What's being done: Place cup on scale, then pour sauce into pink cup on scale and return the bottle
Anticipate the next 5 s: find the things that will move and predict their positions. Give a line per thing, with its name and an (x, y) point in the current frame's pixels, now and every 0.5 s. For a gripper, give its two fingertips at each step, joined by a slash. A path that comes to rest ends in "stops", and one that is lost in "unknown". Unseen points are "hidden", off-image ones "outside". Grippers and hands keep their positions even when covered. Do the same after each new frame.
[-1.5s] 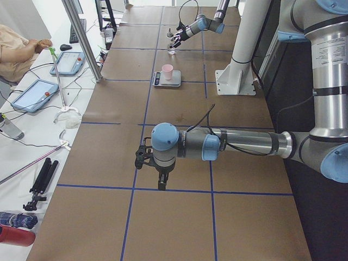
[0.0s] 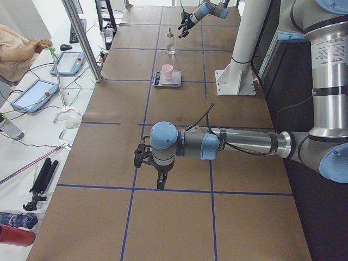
left gripper: (160, 189)/(162, 182) (160, 188)/(161, 182) (160, 188)/(161, 182) (160, 189)/(161, 182) (160, 189)/(161, 183) (159, 190)/(160, 183) (159, 191)/(160, 185) (159, 193)/(160, 187) (159, 195)/(160, 189) (160, 197)/(161, 191) (161, 199)/(162, 193)
right gripper: (179, 38)/(178, 29) (176, 25)/(175, 18) (174, 16)/(173, 10) (176, 13)/(175, 10) outside outside outside outside (174, 4)/(174, 3) stops

